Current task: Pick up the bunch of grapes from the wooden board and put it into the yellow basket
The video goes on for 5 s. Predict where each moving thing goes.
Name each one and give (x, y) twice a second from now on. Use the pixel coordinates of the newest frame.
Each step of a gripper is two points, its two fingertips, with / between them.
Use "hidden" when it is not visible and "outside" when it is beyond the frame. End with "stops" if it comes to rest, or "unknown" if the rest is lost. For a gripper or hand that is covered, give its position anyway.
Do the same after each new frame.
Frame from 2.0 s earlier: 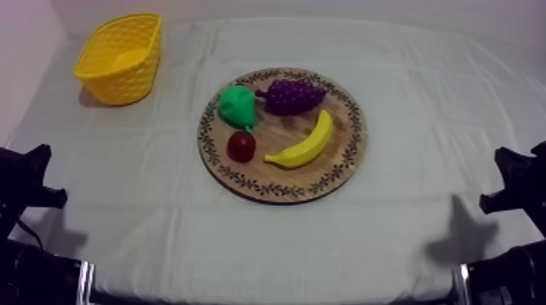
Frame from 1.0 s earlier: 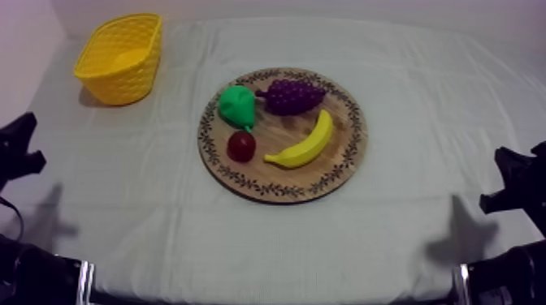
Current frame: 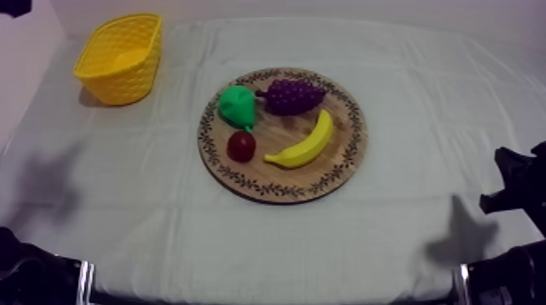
robot's left gripper: outside outside outside (291, 35)/(291, 35) (281, 52)/(281, 52) (287, 59)/(287, 59) (275, 55)/(285, 72) (262, 50)/(284, 92) (270, 63)/(292, 104) (275, 76)/(297, 113) (278, 80)/(298, 112)

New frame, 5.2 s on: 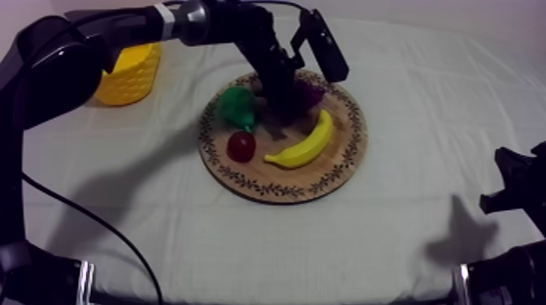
purple bunch of grapes: (293, 98) (292, 96) (281, 72) (263, 41) (178, 27) (108, 28) (92, 21) (99, 19) (110, 20) (116, 45) (126, 62)
robot's left gripper: (280, 83)/(297, 109) (279, 83)/(296, 107) (269, 67)/(291, 90) (241, 36)/(273, 53) outside/(192, 1) (91, 38)/(124, 32) (75, 27)/(107, 18) (84, 13)/(114, 4) (102, 26)/(130, 19) (100, 41)/(130, 33) (91, 34)/(128, 27)

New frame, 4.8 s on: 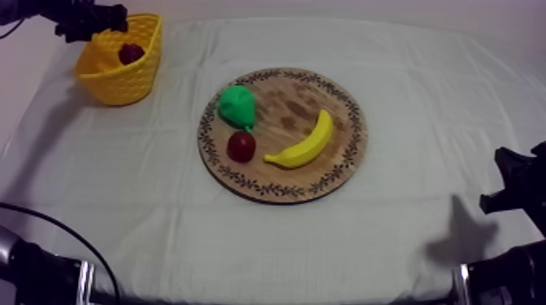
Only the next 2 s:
robot's left gripper: (93, 37)/(132, 29) (88, 37)/(108, 34) (61, 90)/(62, 90) (54, 129)/(54, 129) (56, 154)/(56, 154)

